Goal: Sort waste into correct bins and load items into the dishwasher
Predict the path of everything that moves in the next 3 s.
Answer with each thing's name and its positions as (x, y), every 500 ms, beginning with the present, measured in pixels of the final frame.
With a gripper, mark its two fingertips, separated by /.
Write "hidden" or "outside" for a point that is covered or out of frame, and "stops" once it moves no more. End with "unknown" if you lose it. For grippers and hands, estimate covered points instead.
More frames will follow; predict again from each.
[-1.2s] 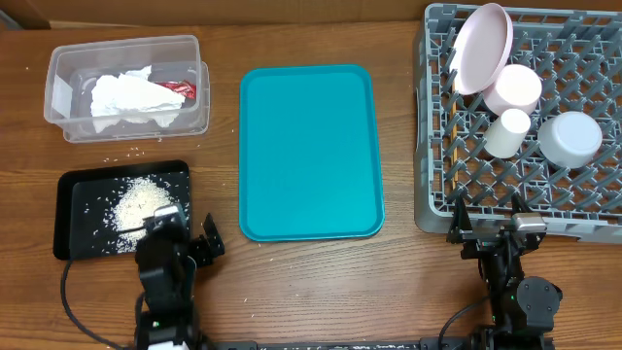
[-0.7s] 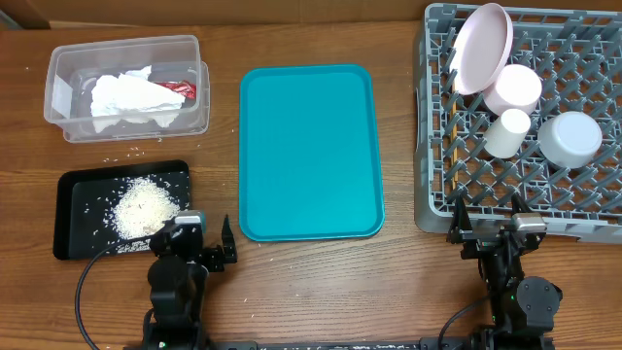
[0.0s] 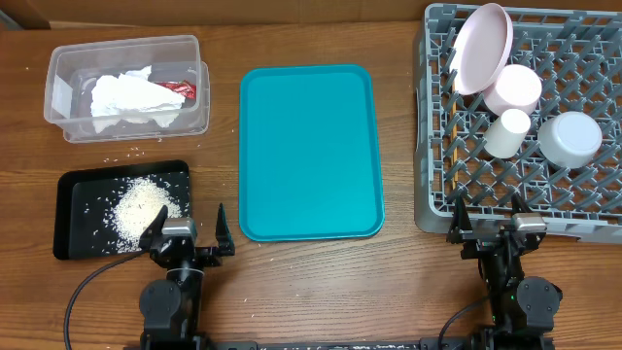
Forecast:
robot's left gripper: (167, 207)/(219, 205) (182, 204)/(234, 207) stops

